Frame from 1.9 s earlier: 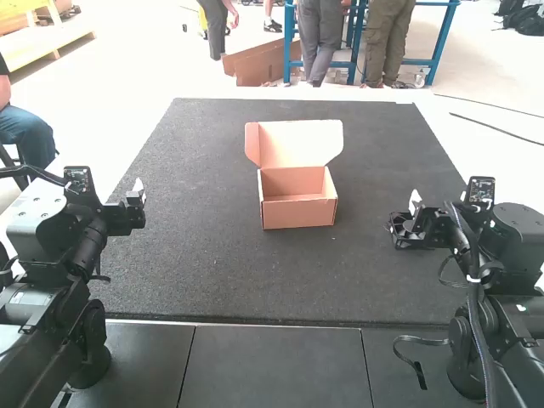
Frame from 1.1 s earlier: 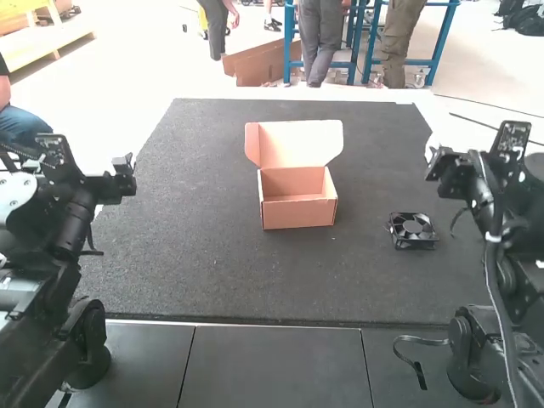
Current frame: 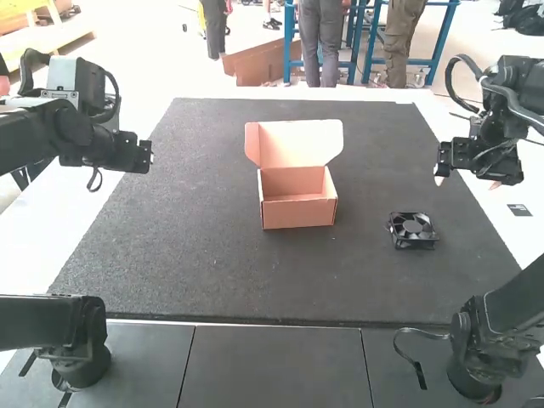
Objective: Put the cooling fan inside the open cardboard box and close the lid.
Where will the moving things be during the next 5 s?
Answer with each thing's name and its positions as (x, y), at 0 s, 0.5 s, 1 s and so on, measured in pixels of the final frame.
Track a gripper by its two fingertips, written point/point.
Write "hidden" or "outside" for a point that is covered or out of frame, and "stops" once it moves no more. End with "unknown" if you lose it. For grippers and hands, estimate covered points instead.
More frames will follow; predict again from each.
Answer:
robot's right gripper: (441, 182)/(486, 185) (436, 208)/(476, 208) (432, 222)/(471, 222) (428, 229)/(465, 229) (428, 225)/(465, 226) (427, 222)/(463, 224) (427, 223)/(463, 225) (426, 223)/(462, 225) (425, 219)/(461, 221) (426, 219)/(461, 221) (428, 228)/(458, 230)

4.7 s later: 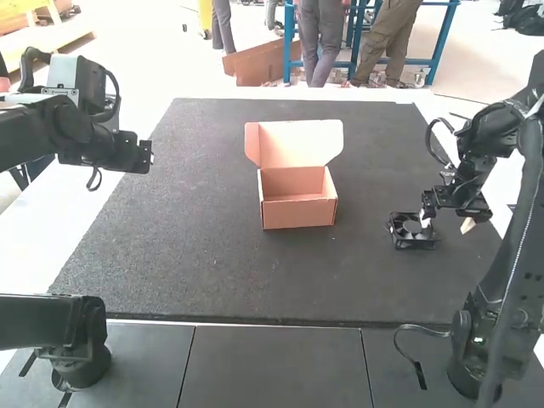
black cooling fan: (413, 230) (417, 228) (419, 217) (390, 190) (341, 150) (314, 146) (300, 162) (293, 183) (288, 201) stops
robot's left gripper: (99, 158)/(147, 160) (99, 159)/(147, 161) (99, 162)/(147, 164) (99, 158)/(147, 161) (102, 162)/(149, 165) (115, 165)/(161, 169) (118, 162)/(163, 167) (118, 161)/(164, 165) (118, 145)/(164, 148) (153, 131)/(195, 132) (190, 132)/(228, 131)
robot's right gripper: (425, 227)/(461, 228) (435, 232)/(439, 232) (434, 231)/(434, 231) (443, 177)/(443, 177) (368, 147)/(368, 147) (334, 148)/(334, 148) (316, 161)/(316, 161) (315, 182)/(315, 182) (300, 183)/(321, 184) (332, 101)/(362, 109) (350, 106)/(378, 106)

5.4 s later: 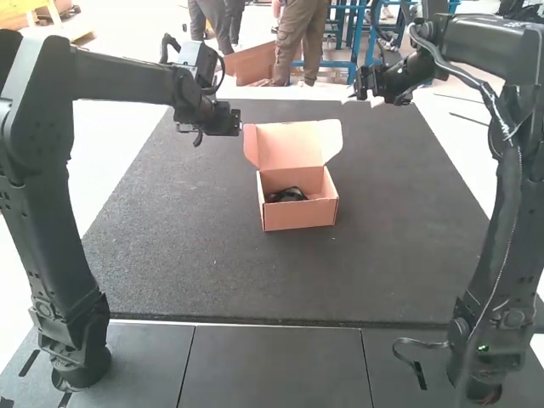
robot's left gripper: (199, 129)/(236, 129) (205, 125)/(240, 125) (208, 122)/(243, 121) (198, 120)/(234, 121) (207, 131)/(242, 131) (222, 137)/(256, 135) (225, 139)/(259, 137) (225, 139)/(259, 137) (225, 141)/(259, 139) (226, 138)/(260, 137) (224, 135)/(259, 134)
robot's right gripper: (345, 100)/(372, 101) (335, 115)/(359, 120) (323, 116)/(345, 121) (322, 122)/(344, 127) (320, 123)/(340, 127) (323, 125)/(337, 128) (326, 122)/(332, 123) (328, 123)/(331, 123) (331, 125)/(331, 125) (335, 129)/(335, 129) (326, 142)/(326, 142)

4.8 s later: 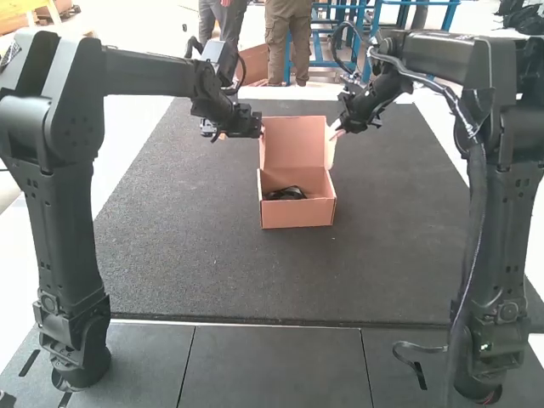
cardboard box with hinged lid: (296, 173) (295, 174) (295, 182) (296, 188) (296, 189) (296, 190) (296, 192) (296, 196) stops
robot's left gripper: (225, 136)/(259, 135) (225, 141)/(260, 139) (224, 161)/(259, 159) (214, 156)/(251, 155) (210, 122)/(248, 124) (243, 116)/(280, 119) (248, 136)/(283, 140) (250, 148)/(283, 154) (257, 163)/(290, 172) (256, 179)/(289, 189) (269, 132)/(304, 139)
robot's right gripper: (330, 135)/(330, 135) (327, 149)/(327, 149) (324, 170)/(324, 170) (333, 184)/(333, 184) (320, 185)/(348, 184) (347, 127)/(380, 122) (379, 130)/(416, 128) (379, 127)/(416, 128) (376, 124)/(411, 126) (375, 125)/(410, 127) (373, 121)/(408, 123)

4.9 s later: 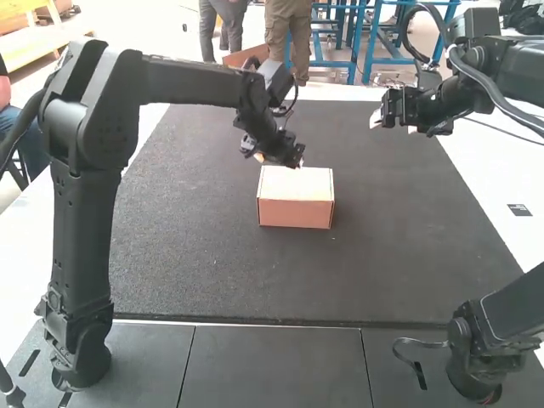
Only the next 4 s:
robot's left gripper: (264, 159)/(297, 167) (242, 61)/(281, 62) (220, 67)/(261, 70) (187, 87)/(231, 93) (169, 120)/(212, 127) (153, 141)/(197, 147) (144, 159)/(188, 166) (147, 177)/(190, 186) (121, 184)/(167, 186)
robot's right gripper: (374, 124)/(409, 127) (372, 96)/(407, 98) (383, 89)/(422, 87) (394, 123)/(436, 121) (393, 144)/(433, 142) (409, 156)/(454, 154) (410, 170)/(455, 169) (406, 187)/(451, 184) (412, 191)/(458, 189)

